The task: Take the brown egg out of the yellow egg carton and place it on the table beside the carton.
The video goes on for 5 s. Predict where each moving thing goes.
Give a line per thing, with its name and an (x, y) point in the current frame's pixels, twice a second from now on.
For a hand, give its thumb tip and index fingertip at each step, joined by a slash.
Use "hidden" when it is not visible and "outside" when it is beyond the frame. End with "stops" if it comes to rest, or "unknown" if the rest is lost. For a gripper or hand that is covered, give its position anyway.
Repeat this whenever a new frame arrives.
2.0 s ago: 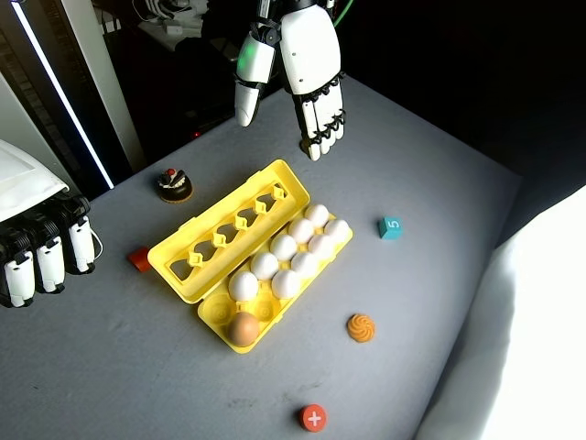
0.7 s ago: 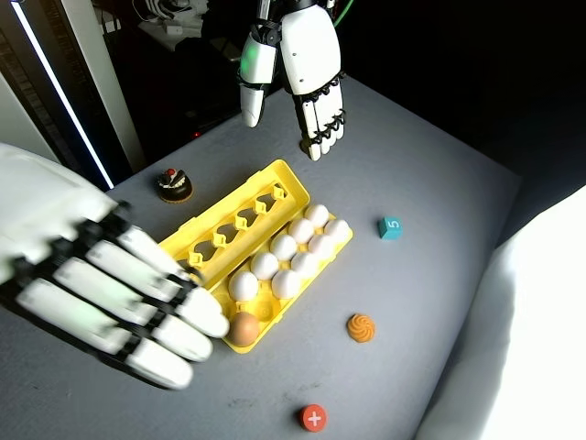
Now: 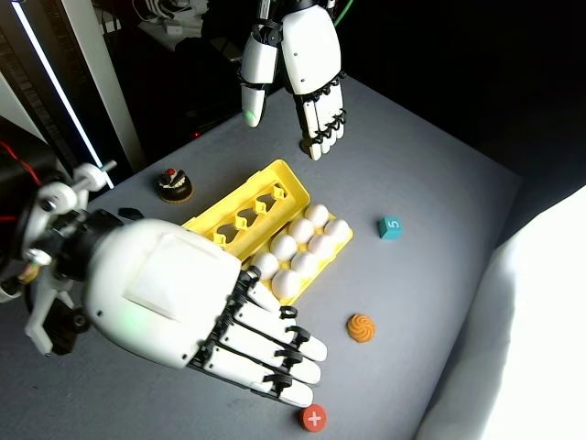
left robot hand: (201, 312)/(293, 328) (211, 313)/(295, 334) (212, 321)/(286, 348) (220, 324)/(277, 350) (220, 324)/(267, 350) (223, 323)/(268, 346) (225, 322)/(270, 343) (227, 320)/(276, 339) (229, 318)/(284, 335) (227, 319)/(281, 337) (229, 319)/(273, 336)

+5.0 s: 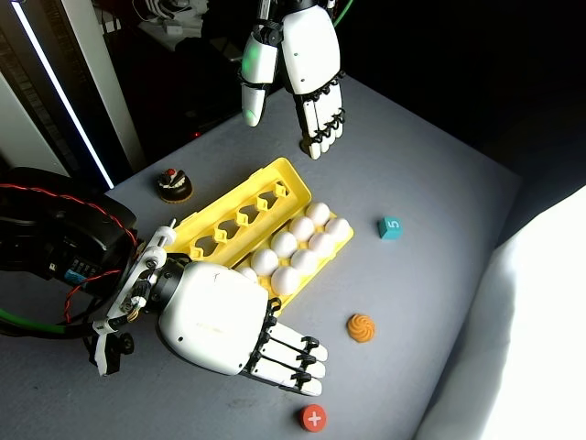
left robot hand: (229, 319)/(273, 336) (229, 319)/(273, 338) (216, 348)/(267, 365) (209, 356)/(259, 372) (204, 357)/(251, 372) (200, 357)/(244, 371) (198, 354)/(245, 366) (195, 354)/(252, 371) (178, 357)/(250, 376) (140, 352)/(227, 372) (80, 324)/(162, 336)

